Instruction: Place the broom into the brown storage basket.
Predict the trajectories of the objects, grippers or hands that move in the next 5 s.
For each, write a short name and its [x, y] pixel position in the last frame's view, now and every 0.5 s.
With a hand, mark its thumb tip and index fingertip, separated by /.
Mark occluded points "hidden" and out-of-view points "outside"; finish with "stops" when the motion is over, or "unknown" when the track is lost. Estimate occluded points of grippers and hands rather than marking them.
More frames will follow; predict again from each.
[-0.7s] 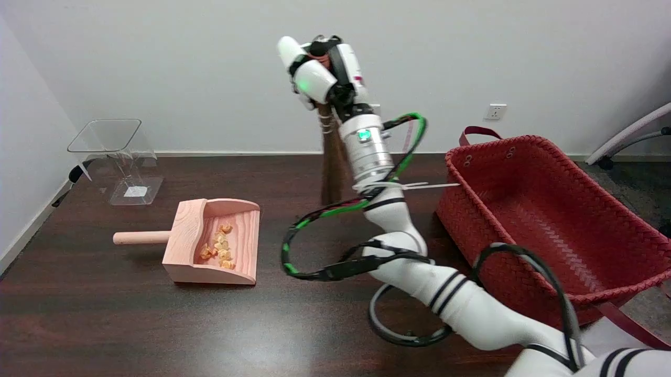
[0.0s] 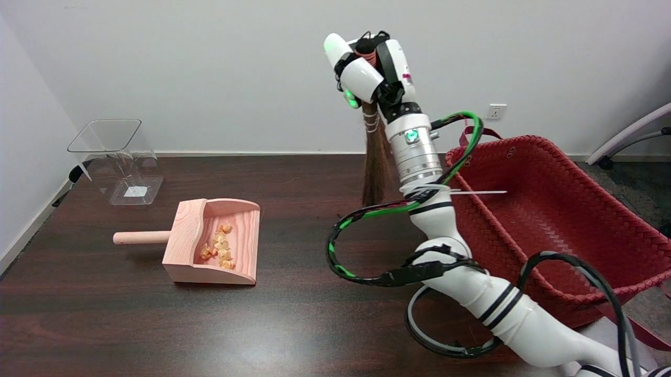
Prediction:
small straw broom: [374, 129] [410, 117] [444, 107] [473, 99] [490, 108] [506, 116] [501, 136] [495, 154] [486, 166] [478, 178] [475, 185]
white robot hand: [331, 39]/[346, 60] [371, 22]/[384, 44] [407, 10]/[419, 32] [440, 7]/[450, 26] [454, 18]/[464, 35] [468, 28]/[479, 44] [461, 54]/[473, 67] [455, 78]/[467, 90] [447, 97]/[459, 110] [439, 116]/[450, 130] [434, 118]/[440, 117]

